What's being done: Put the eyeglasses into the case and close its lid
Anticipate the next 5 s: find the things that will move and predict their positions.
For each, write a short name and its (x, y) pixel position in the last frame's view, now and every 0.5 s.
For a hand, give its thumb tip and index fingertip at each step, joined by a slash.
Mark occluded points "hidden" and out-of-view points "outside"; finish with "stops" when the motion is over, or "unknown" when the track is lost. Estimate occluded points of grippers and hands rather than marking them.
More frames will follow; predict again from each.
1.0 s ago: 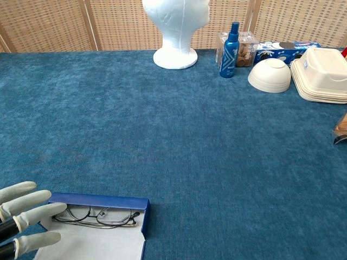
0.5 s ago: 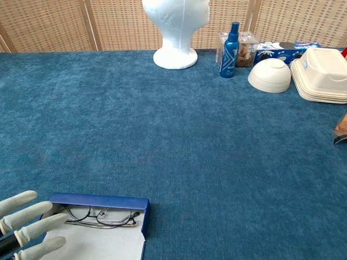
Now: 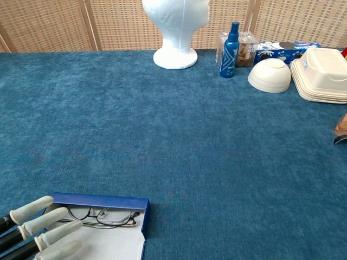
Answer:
blue glasses case: (94, 227) (95, 227) (94, 226) (93, 224) (92, 221) (91, 219) (88, 216) (98, 207) (104, 203) (108, 198) (108, 198)
thin-framed eyeglasses: (96, 217) (99, 215) (100, 213) (101, 211) (103, 207) (103, 209) (100, 208) (105, 204) (106, 204) hidden hidden
five-fingered robot hand: (23, 259)/(80, 244) (32, 259)/(89, 239) (31, 259)/(86, 226) (31, 259)/(71, 232) (33, 245)/(60, 224) (36, 235)/(45, 227) (31, 215)/(40, 209) (53, 191)/(58, 185) (69, 179)/(76, 168) (73, 175)/(88, 150) (72, 167)/(85, 109)

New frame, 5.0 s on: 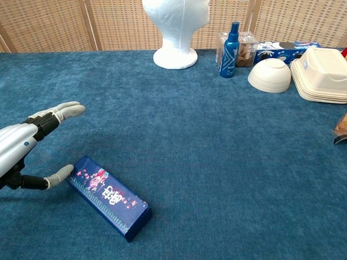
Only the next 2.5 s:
five-fingered robot hand: (72, 167)/(85, 109) (72, 154)/(84, 97) (73, 146)/(84, 90) outside outside outside

